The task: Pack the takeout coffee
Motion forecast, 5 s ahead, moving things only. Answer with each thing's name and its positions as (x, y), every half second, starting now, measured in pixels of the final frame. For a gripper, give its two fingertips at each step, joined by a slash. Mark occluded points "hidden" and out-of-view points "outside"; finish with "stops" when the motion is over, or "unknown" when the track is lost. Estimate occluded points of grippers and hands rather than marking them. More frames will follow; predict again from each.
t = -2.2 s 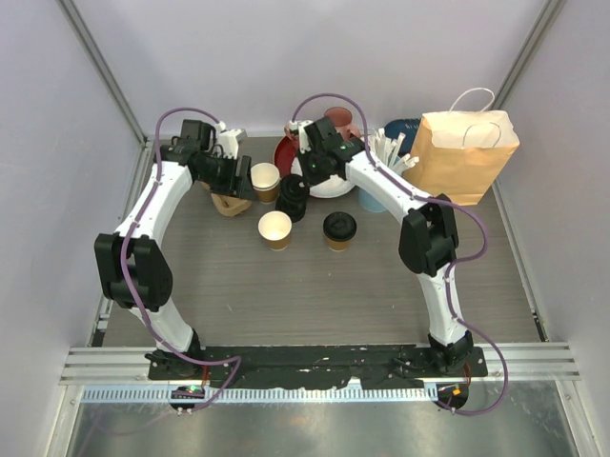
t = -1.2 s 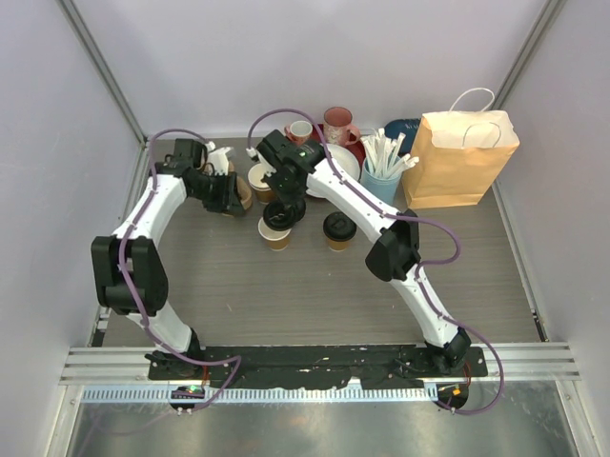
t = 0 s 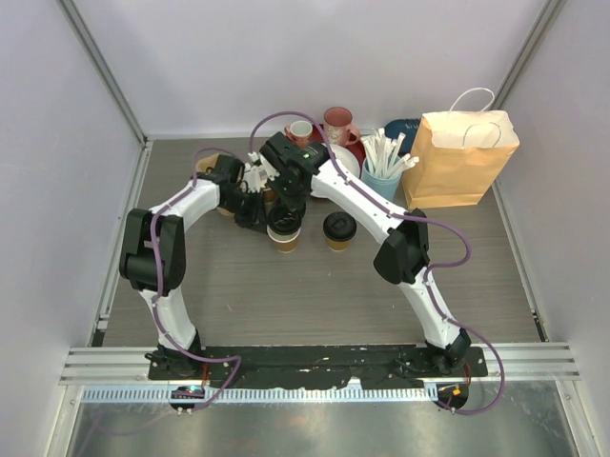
black plastic cup lid: (284, 220) (286, 222) (287, 224) (285, 228) (283, 229) (283, 229) (285, 230) (289, 233) stops
robot's left gripper: (268, 232)/(270, 232) (264, 230)/(266, 230) (260, 229)/(262, 229) (260, 228)/(261, 228) (260, 220)/(264, 219) (266, 225)/(269, 225) (269, 229)/(270, 229) (273, 231)/(273, 231) (273, 230)/(274, 230) (268, 221)/(273, 222) (271, 217)/(277, 222)
robot's right gripper: (293, 210)/(294, 209) (296, 212)/(296, 211) (294, 215)/(295, 214) (294, 217)/(295, 216) (291, 219)/(291, 218) (291, 219)/(291, 218) (292, 219)/(293, 219) (297, 223)/(298, 223) (298, 223)/(298, 223) (297, 225)/(298, 225) (291, 228)/(301, 222)

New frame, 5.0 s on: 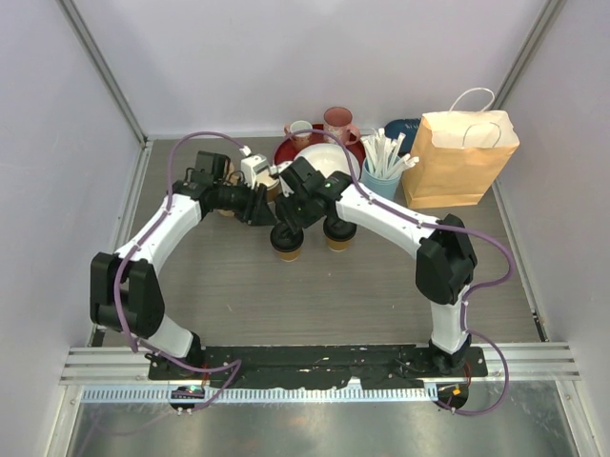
robot's left gripper: (270, 217)/(277, 222) (273, 215)/(278, 217) (276, 218)/(281, 220) (277, 222)/(283, 223) (279, 223)/(282, 224) (280, 223)/(283, 224) (279, 220)/(283, 221) (276, 221)/(280, 222) (277, 231)/(281, 232) (282, 231)/(284, 231) (285, 230)/(287, 231)
robot's right gripper: (291, 230)/(303, 222) (284, 235)/(285, 224) (283, 247)/(283, 238) (286, 248)/(285, 239) (286, 247)/(286, 240) (286, 248)/(287, 239) (284, 251)/(286, 233) (287, 220)/(299, 208) (297, 228)/(302, 224) (302, 228)/(303, 227) (304, 228)/(306, 227)

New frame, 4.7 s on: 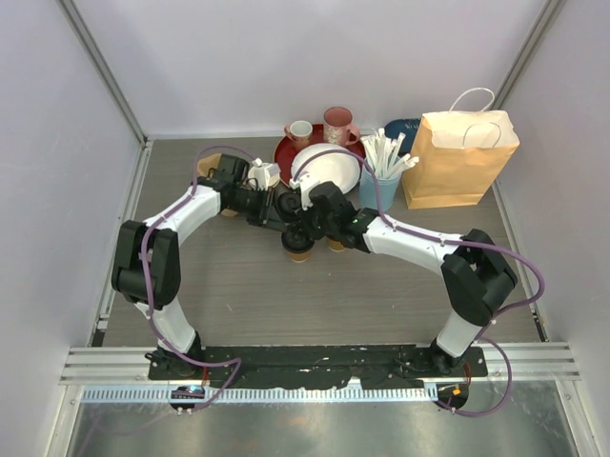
brown paper coffee cup: (298, 244) (299, 244) (302, 243) (304, 235) stops
black plastic cup lid: (297, 238) (298, 238) (301, 237) (304, 229) stops
robot's left gripper: (284, 230)/(286, 231) (285, 230)/(287, 230) (270, 214)/(280, 217) (258, 203)/(269, 205) (258, 203)/(269, 205) (257, 206)/(268, 208) (217, 174)/(231, 177) (217, 170)/(228, 174) (220, 174)/(229, 177) stops
robot's right gripper: (304, 228)/(306, 226) (305, 228)/(306, 227) (309, 228)/(310, 227) (312, 216)/(314, 215) (310, 217)/(319, 211) (301, 207)/(318, 196) (324, 181)/(343, 171) (342, 184)/(361, 174) (346, 189)/(366, 180) stops

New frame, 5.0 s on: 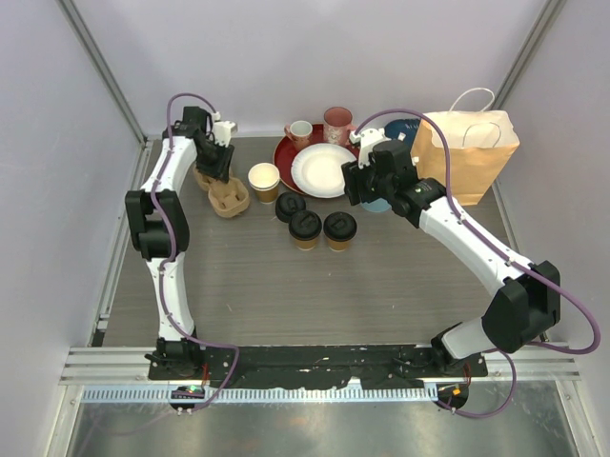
brown pulp cup carrier: (218, 185) (217, 184) (214, 179) (210, 174) (208, 176) (206, 179) (205, 184) (204, 188) (204, 189) (203, 187) (193, 170)
brown paper bag with handles: (459, 158) (459, 158) (459, 158) (459, 158) (459, 158) (467, 160) (463, 184) (435, 228) (384, 266) (333, 286) (272, 276)
robot's left gripper: (219, 178)/(227, 181) (221, 181)/(221, 181) (218, 172)/(218, 172) (212, 160)/(212, 161) (210, 173)/(211, 173) (208, 174)/(209, 174) (206, 177)/(207, 177) (204, 182)/(204, 182) (202, 180)/(202, 180) (201, 180)/(201, 180) (189, 161)/(190, 161)
robot's right gripper: (346, 191)/(365, 182) (346, 191)/(365, 182) (348, 191)/(366, 182) (369, 166)/(390, 158) (407, 120)/(433, 115) (435, 142)/(439, 141) (470, 162)/(470, 162) (406, 214)/(406, 214) (345, 266)/(345, 266) (295, 305)/(295, 305) (276, 306)/(276, 306)

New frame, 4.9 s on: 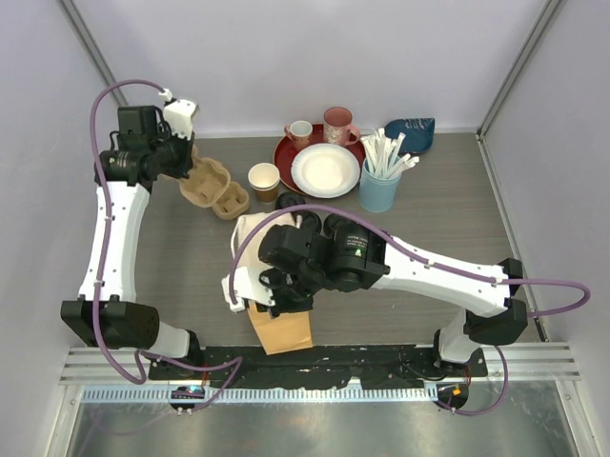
brown pulp cup carrier: (193, 171) (188, 161) (212, 155) (254, 163) (268, 181) (266, 207) (274, 206) (282, 199) (275, 208) (269, 218) (269, 226)
brown paper bag with handles: (273, 280) (271, 247) (272, 247) (272, 249) (272, 249) (264, 250) (267, 250) (272, 250) stops
robot's left gripper: (191, 164)/(191, 164) (185, 154)/(185, 154) (207, 144)/(208, 144) (253, 152)/(253, 152) (271, 169)/(271, 169) (268, 196)/(268, 196) (271, 187)/(271, 187) (284, 184)/(284, 184) (279, 199)/(279, 199) (265, 199)/(265, 199) (268, 209)/(269, 209)
robot's right gripper: (276, 307)/(276, 307) (279, 276)/(279, 275) (285, 285)/(276, 270) (285, 280)/(272, 250) (290, 267)/(288, 239) (294, 221)/(306, 199) (290, 204)/(308, 187) (299, 187)/(318, 173) (298, 187)/(316, 175) (288, 200)/(305, 186) (290, 202)/(306, 189)

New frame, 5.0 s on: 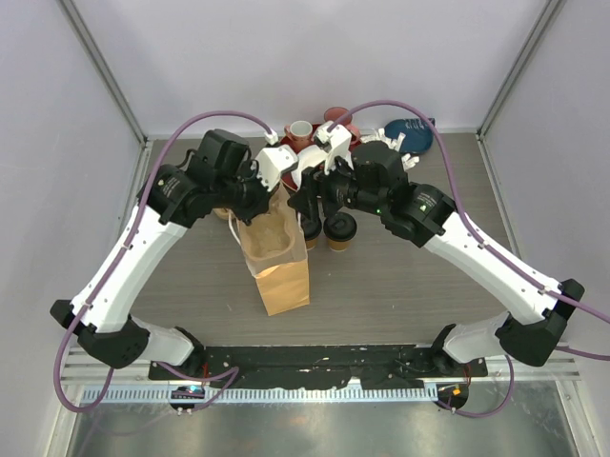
brown pulp cup carrier: (269, 226) (273, 238) (276, 244) (279, 258) (281, 267) (280, 267) (281, 268) (280, 269) (278, 271) stops
brown paper bag with handles: (273, 249) (272, 249) (274, 254) (276, 264) (279, 270) (280, 267) (282, 266) stops
robot's left gripper: (268, 208)/(268, 209) (273, 223)/(273, 223) (279, 233)/(280, 233) (278, 243)/(278, 243) (283, 264)/(283, 264) (283, 263)/(283, 263) (286, 263)/(286, 263) (285, 263)/(285, 263) (282, 263)/(282, 263) (277, 270)/(277, 270) (276, 272)/(277, 272)
robot's right gripper: (290, 202)/(306, 189) (290, 203)/(306, 192) (298, 202)/(300, 200) (303, 199)/(303, 198) (308, 200)/(309, 200) (308, 200)/(308, 200) (292, 215)/(315, 200) (299, 238)/(311, 226) (312, 224)/(313, 224) stops

